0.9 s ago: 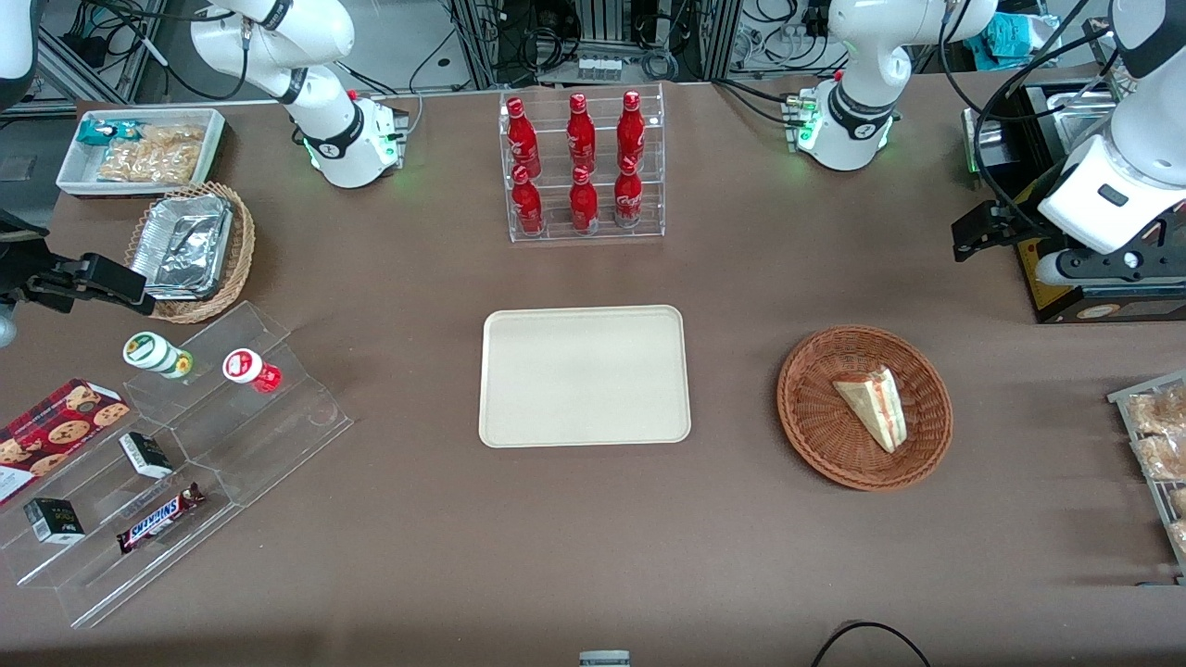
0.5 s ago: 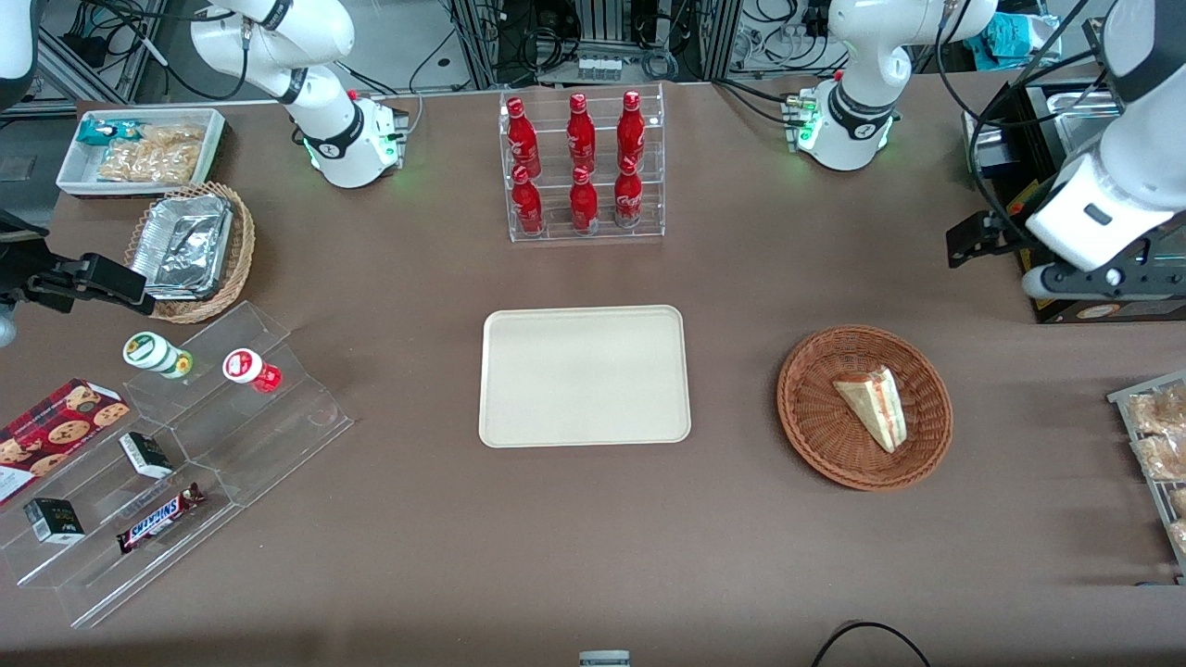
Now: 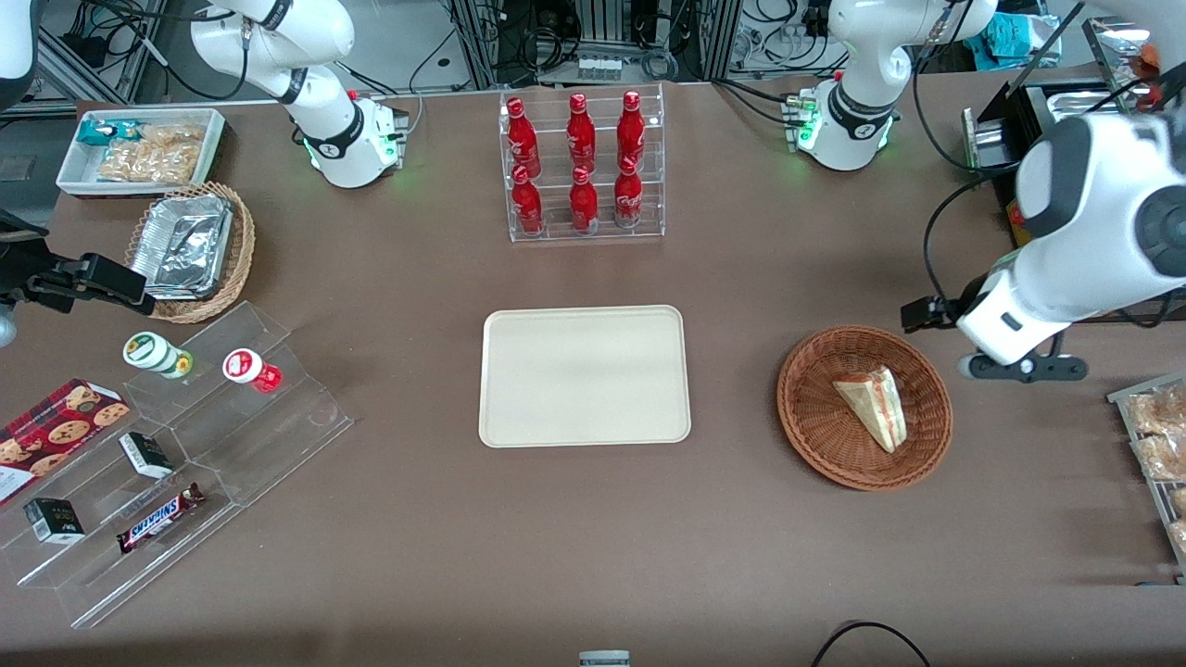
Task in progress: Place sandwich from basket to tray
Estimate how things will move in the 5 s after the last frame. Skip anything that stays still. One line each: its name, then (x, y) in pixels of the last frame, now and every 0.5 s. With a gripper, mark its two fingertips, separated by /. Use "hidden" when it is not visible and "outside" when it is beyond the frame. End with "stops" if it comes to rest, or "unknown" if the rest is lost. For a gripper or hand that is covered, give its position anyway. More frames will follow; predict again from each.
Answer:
wrapped triangular sandwich: (875, 406) (875, 406) (875, 406) (875, 405) (880, 397) (812, 386) (701, 394) (619, 383) (600, 377) (591, 374) (591, 374)
right gripper: (960, 356)/(986, 356) (917, 382)/(943, 378) (896, 398)/(921, 387) (875, 413)/(899, 396) (880, 405)/(902, 390) (804, 389)/(828, 384) (690, 396)/(714, 396) (608, 389)/(633, 389) (588, 385)/(615, 385) (612, 383)/(640, 383) (676, 382)/(705, 382)

